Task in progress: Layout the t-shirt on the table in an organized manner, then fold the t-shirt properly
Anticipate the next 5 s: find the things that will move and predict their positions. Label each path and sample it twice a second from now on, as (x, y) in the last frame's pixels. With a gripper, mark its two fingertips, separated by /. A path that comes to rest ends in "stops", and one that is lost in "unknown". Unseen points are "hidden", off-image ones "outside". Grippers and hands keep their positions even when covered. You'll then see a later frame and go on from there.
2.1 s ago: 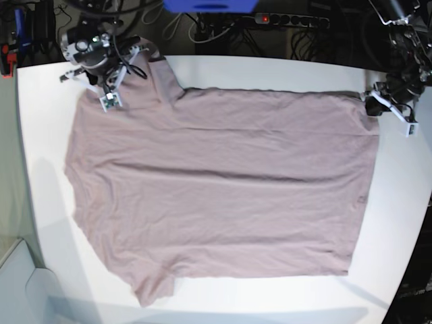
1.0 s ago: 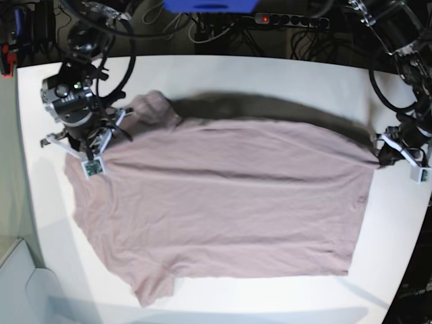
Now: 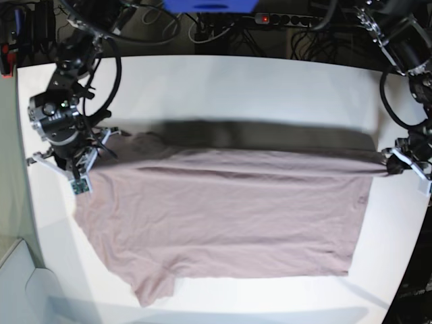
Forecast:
mauve t-shirt: (219, 212) (219, 209) (218, 205) (217, 203) (217, 201) (217, 200) (218, 201) (219, 206) (220, 210) stops
robot's left gripper: (391, 172)/(390, 172) (396, 196)/(396, 196) (392, 170)/(391, 170) (395, 165)/(394, 165) (395, 166)/(394, 166) (395, 166)/(394, 166) (395, 166)/(394, 166) (395, 189)/(394, 189) (381, 190)/(380, 190) (378, 182)/(378, 182) (395, 187)/(373, 191)
robot's right gripper: (85, 170)/(84, 170) (90, 180)/(89, 181) (92, 162)/(91, 162) (88, 162)/(87, 163) (109, 147)/(103, 149) (120, 146)/(99, 156) (116, 150)/(115, 150) (105, 176)/(104, 176) (111, 192)/(110, 192) (111, 192)/(110, 193) (109, 182)/(91, 191)

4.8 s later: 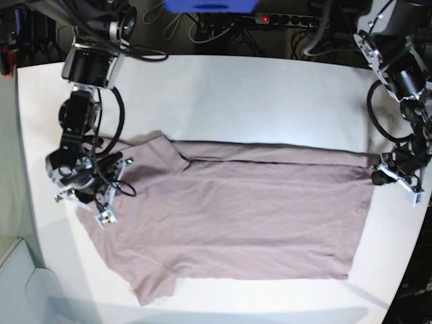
mauve t-shirt: (220, 211) (220, 211) (220, 211) (220, 211) (220, 211) (220, 211) (220, 211) (220, 211) (220, 214) (220, 223) (219, 232)
robot's left gripper: (381, 183)/(374, 184) (397, 173)/(369, 177) (392, 158)/(364, 162) (381, 164)/(366, 165) (380, 165)/(368, 166) (371, 163)/(371, 163) (371, 163)/(371, 163) (372, 163)/(371, 163) (380, 177)/(379, 177) (393, 189)/(392, 189) (393, 208)/(392, 208)
robot's right gripper: (114, 189)/(103, 194) (101, 168)/(82, 177) (107, 152)/(88, 162) (108, 152)/(89, 161) (108, 149)/(89, 158) (87, 141)/(68, 149) (90, 140)/(69, 148) (94, 139)/(83, 143) (78, 160)/(76, 160) (68, 180)/(67, 181) (67, 195)/(66, 195)

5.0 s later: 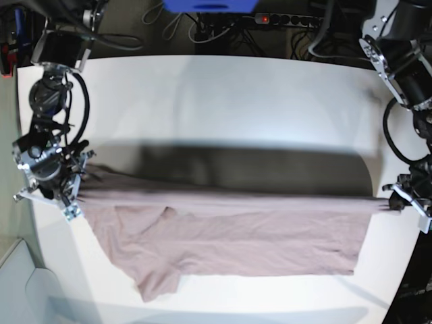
mauve t-shirt: (219, 232) (221, 198) (221, 175) (220, 166) (219, 162) stops
robot's left gripper: (393, 208)/(392, 208) (392, 156)/(391, 156) (389, 121)/(388, 121) (384, 104)/(384, 104) (389, 98)/(378, 97) (410, 107)/(398, 107) (418, 171)/(406, 172) (414, 174)/(393, 174) (417, 173)/(396, 174) (417, 173)/(396, 174) (405, 207)/(385, 210)
robot's right gripper: (67, 195)/(66, 195) (76, 135)/(75, 136) (82, 96)/(81, 97) (69, 93)/(68, 94) (74, 90)/(63, 96) (61, 87)/(42, 97) (80, 188)/(60, 198) (126, 226)/(109, 233) (109, 231)/(92, 234) (110, 214)/(92, 215) (100, 212)/(99, 212)

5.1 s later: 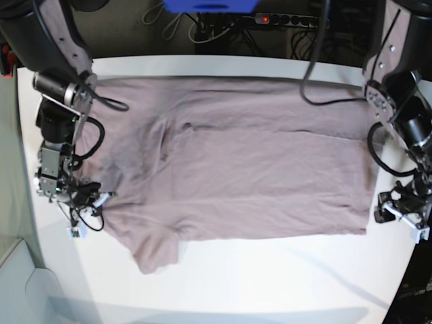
robot's left gripper: (398, 214)/(379, 217) (367, 223)/(349, 227) (384, 212)/(366, 217) (369, 208)/(350, 210) (377, 200)/(358, 205) (372, 200)/(362, 203) (365, 203)/(353, 206) (363, 202)/(357, 204) (354, 205)/(353, 205) (355, 204)/(354, 204) (358, 209)/(358, 209)
robot's right gripper: (100, 212)/(99, 212) (100, 212)/(98, 212) (97, 209)/(96, 209) (96, 207)/(95, 207) (96, 207)/(95, 207) (96, 207)/(95, 207) (96, 207)/(95, 207) (96, 207)/(95, 207) (91, 205)/(90, 205) (83, 208)/(82, 208) (77, 204)/(76, 205)

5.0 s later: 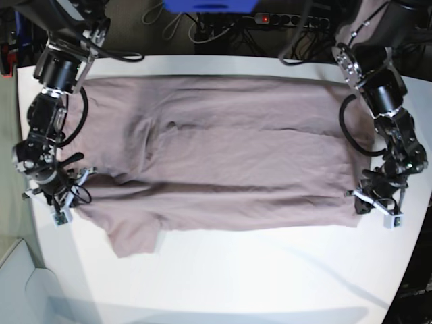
mauve t-shirt: (213, 155) (213, 147) (213, 142) (210, 132) (207, 122) (205, 117) stops
robot's left gripper: (359, 211)/(358, 211) (367, 211)/(366, 211) (374, 203)/(373, 203) (377, 192)/(376, 192) (383, 169)/(382, 169) (382, 155)/(381, 155) (365, 145)/(365, 145) (369, 131)/(358, 133) stops
robot's right gripper: (77, 204)/(76, 205) (74, 199)/(73, 199) (76, 186)/(75, 186) (71, 175)/(70, 176) (59, 155)/(57, 156) (60, 136)/(59, 137) (80, 121)/(79, 122) (78, 114)/(70, 118) (53, 128)/(36, 135) (104, 176)/(87, 185) (119, 176)/(104, 184)

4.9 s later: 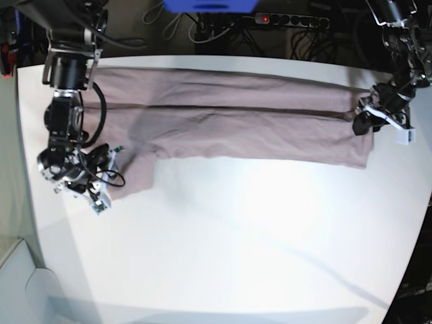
mauve t-shirt: (204, 119) (204, 119) (207, 117) (208, 115) (208, 113) (208, 110) stops
robot's left gripper: (367, 132)/(356, 134) (367, 132)/(356, 133) (367, 133)/(356, 134) (367, 133)/(356, 135) (367, 134)/(356, 136) (367, 137)/(356, 138) (370, 137)/(354, 140) (383, 127)/(366, 130) (371, 133)/(354, 136) (359, 136)/(356, 136) (349, 142)/(347, 141)
robot's right gripper: (114, 175)/(98, 184) (118, 181)/(117, 181) (85, 171)/(85, 171) (86, 126)/(85, 126) (99, 108)/(98, 109) (84, 98)/(84, 99) (91, 96)/(90, 96) (94, 95)/(83, 99) stops

